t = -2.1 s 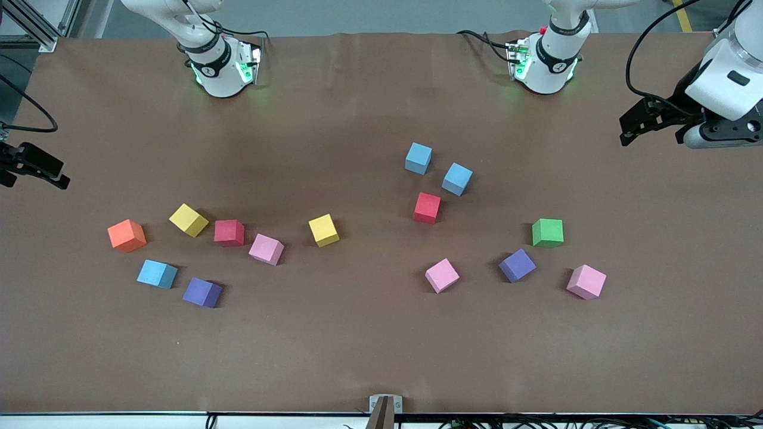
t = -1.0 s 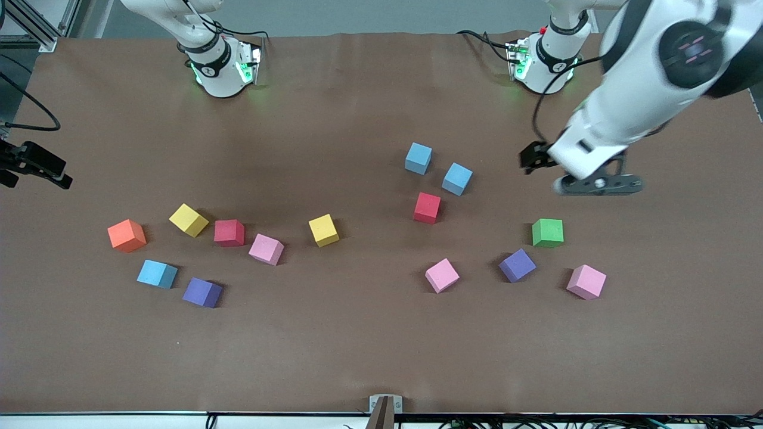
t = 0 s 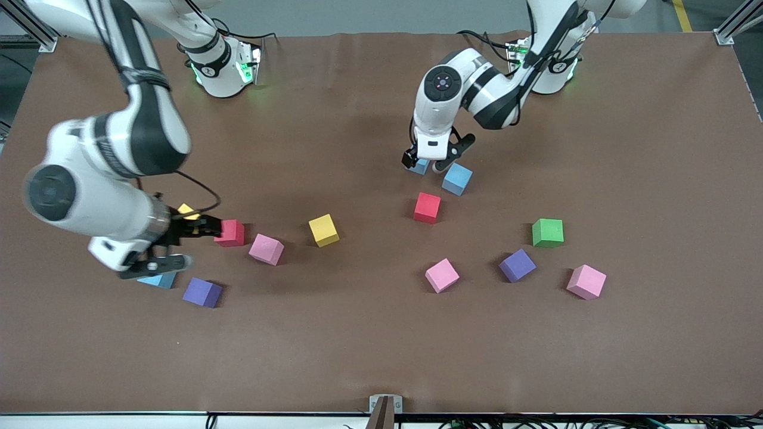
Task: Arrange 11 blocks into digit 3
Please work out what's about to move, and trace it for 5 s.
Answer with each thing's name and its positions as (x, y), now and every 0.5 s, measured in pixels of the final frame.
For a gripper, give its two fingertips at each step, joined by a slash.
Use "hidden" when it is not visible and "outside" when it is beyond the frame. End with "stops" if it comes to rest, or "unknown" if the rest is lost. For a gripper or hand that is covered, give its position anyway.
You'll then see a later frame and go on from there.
light blue block: (418, 158) (418, 158) (417, 160) (406, 159) (392, 158) (386, 157) stops
yellow block: (323, 230) (323, 230) (323, 230) (323, 230) (323, 230) (323, 230) (324, 229) (324, 227) (324, 227) (318, 230) (305, 235)
robot's left gripper: (412, 165)/(435, 145) (410, 164)/(424, 140) (410, 167)/(420, 148) (388, 164)/(402, 153) (379, 154)/(398, 152) (374, 154)/(392, 155) (374, 155)/(392, 155) (375, 156)/(393, 157) (368, 160)/(398, 159) (387, 173)/(418, 165) (412, 212)/(446, 209)
robot's right gripper: (178, 241)/(216, 233) (250, 236)/(284, 223) (282, 239)/(314, 226) (292, 240)/(323, 226) (307, 239)/(337, 225) (310, 238)/(339, 224) (308, 234)/(337, 220) (309, 230)/(337, 216) (314, 227)/(332, 218) (307, 231)/(324, 227) (299, 221)/(316, 228)

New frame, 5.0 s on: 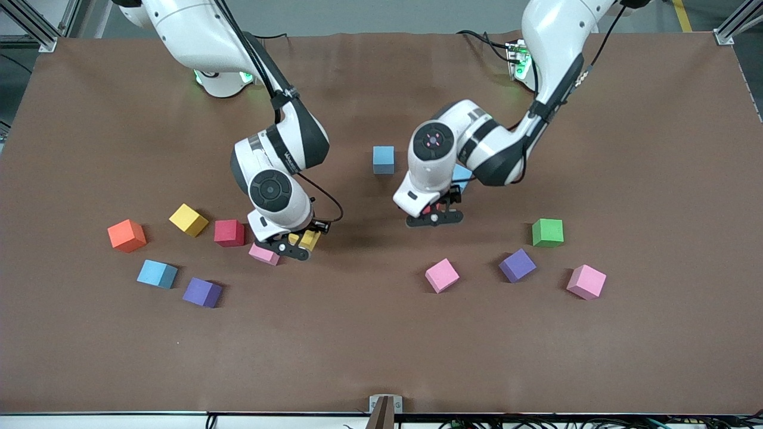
red block: (427, 207) hidden (427, 213) hidden hidden hidden hidden (413, 163) (411, 164) (406, 162) (404, 159)
yellow block: (305, 236) (307, 227) (303, 233) (294, 232) (286, 231) (293, 222) (302, 212) (313, 200) (326, 186) (338, 179) (342, 175)
robot's left gripper: (411, 209)/(445, 206) (407, 222)/(438, 223) (406, 213)/(436, 216) (413, 211)/(433, 214) (413, 206)/(432, 201) (415, 201)/(426, 185) (415, 182)/(419, 165) (419, 175)/(418, 158) (416, 175)/(414, 158) (411, 172)/(409, 155) (409, 170)/(407, 153)
robot's right gripper: (299, 223)/(317, 229) (310, 209)/(324, 221) (303, 217)/(317, 230) (295, 215)/(309, 229) (287, 214)/(301, 229) (300, 204)/(311, 219) (301, 200)/(311, 215) (319, 186)/(325, 202) (331, 176)/(336, 191) (343, 168)/(347, 183) (346, 166)/(349, 181)

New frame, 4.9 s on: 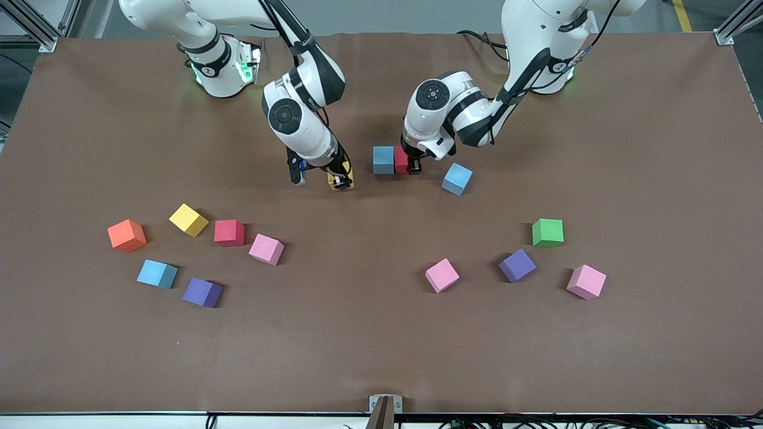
yellow block: (341, 176) (345, 171) (348, 169) (350, 167) (352, 165) (354, 163) stops
robot's left gripper: (409, 170)/(407, 153) (409, 169)/(407, 153) (407, 168)/(405, 151) (407, 172)/(405, 146) (404, 170)/(402, 144) (406, 166)/(404, 138) (416, 176)/(419, 147) (433, 210)/(445, 179) (444, 236)/(463, 208) (454, 280)/(479, 257) (448, 292)/(470, 270)
robot's right gripper: (345, 166)/(348, 182) (348, 161)/(352, 177) (354, 158)/(357, 173) (356, 159)/(358, 174) (360, 154)/(363, 169) stops

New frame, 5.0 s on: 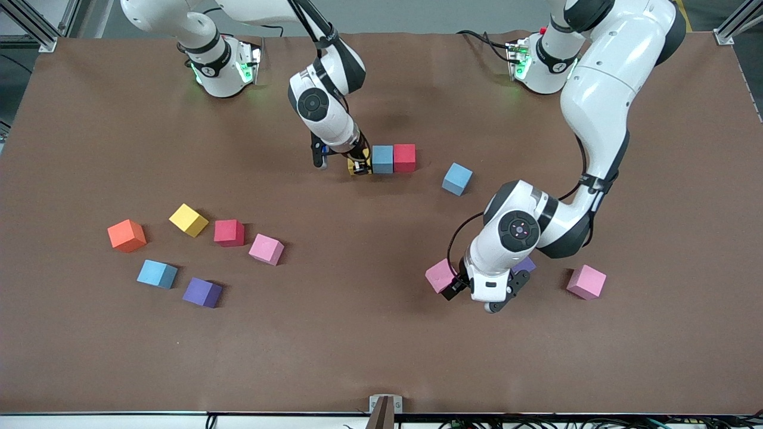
pink block: (442, 275) (442, 275) (441, 276) (434, 275) hidden hidden hidden (362, 186) (361, 183) stops
robot's left gripper: (449, 293)/(471, 270) (436, 290)/(459, 270) (430, 285)/(450, 268) (413, 274)/(431, 265) (378, 245)/(397, 240) (354, 213)/(373, 211) (352, 194)/(372, 192) (351, 191)/(370, 189) (350, 188)/(369, 187) stops
robot's right gripper: (365, 153)/(367, 168) (363, 143)/(367, 170) (367, 141)/(371, 169) (365, 140)/(369, 169) (311, 178)/(320, 208) (230, 234)/(252, 257) (232, 254)/(260, 268) (239, 249)/(269, 261) (247, 246)/(276, 258) stops

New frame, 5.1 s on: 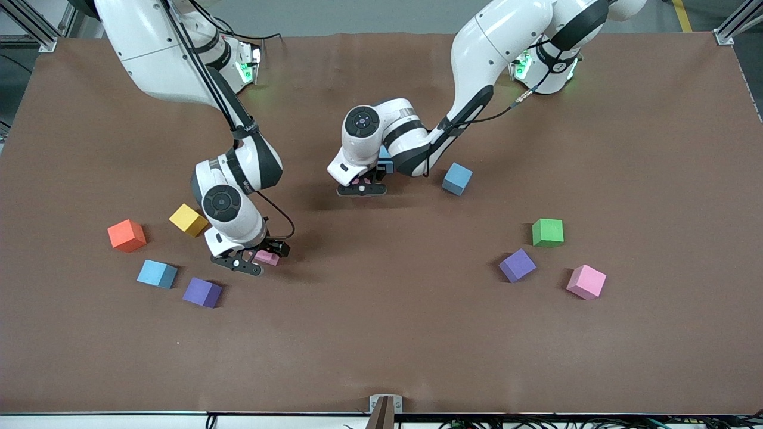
pink block: (266, 249) (268, 251) (270, 253) (298, 249) (319, 238) (333, 230) (345, 223) (357, 215) (360, 211) stops
light blue block: (457, 179) (457, 179) (457, 179) (457, 179) (457, 179) (457, 179) (457, 179) (457, 179) (457, 179) (457, 179) (448, 193)
robot's left gripper: (350, 182)/(368, 182) (349, 180)/(367, 179) (346, 179)/(371, 179) (344, 179)/(374, 178) (357, 181)/(390, 177) (421, 206)/(453, 190) (463, 213)/(485, 189) (463, 203)/(479, 178) (458, 195)/(471, 170) (459, 189)/(469, 171) (452, 200)/(460, 186)
robot's right gripper: (249, 245)/(279, 254) (253, 248)/(278, 255) (257, 254)/(277, 257) (285, 249)/(307, 250) (304, 243)/(324, 242) (334, 231)/(353, 228) (345, 227)/(363, 224) (347, 222)/(365, 218) (349, 216)/(367, 214) (350, 209)/(368, 207) (351, 207)/(369, 205)

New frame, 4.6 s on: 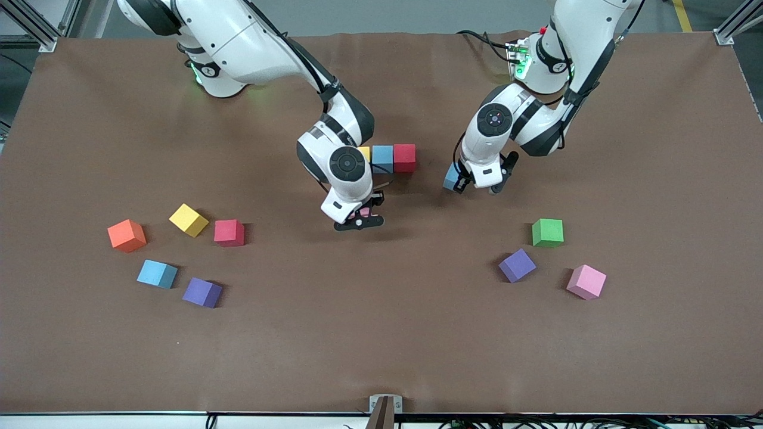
light blue block: (457, 179) (445, 198) (434, 215) (425, 225) (422, 223) (415, 219) (413, 219) (412, 219) (410, 217) (405, 212) (394, 205)
robot's left gripper: (459, 189)/(467, 174) (450, 206)/(457, 191) (440, 226)/(445, 210) (434, 236)/(434, 218) (429, 231)/(430, 214) (421, 228)/(423, 211) (420, 228)/(421, 211) (420, 229)/(422, 211) (420, 228)/(421, 211) (411, 220)/(412, 203) (401, 213)/(401, 197)
robot's right gripper: (350, 209)/(368, 207) (351, 207)/(369, 205) (351, 207)/(369, 205) (351, 206)/(368, 203) (351, 206)/(368, 203) (350, 205)/(368, 203) (349, 204)/(367, 202) (341, 201)/(371, 200) (347, 199)/(378, 202) (281, 219)/(315, 230) (200, 255)/(232, 267)

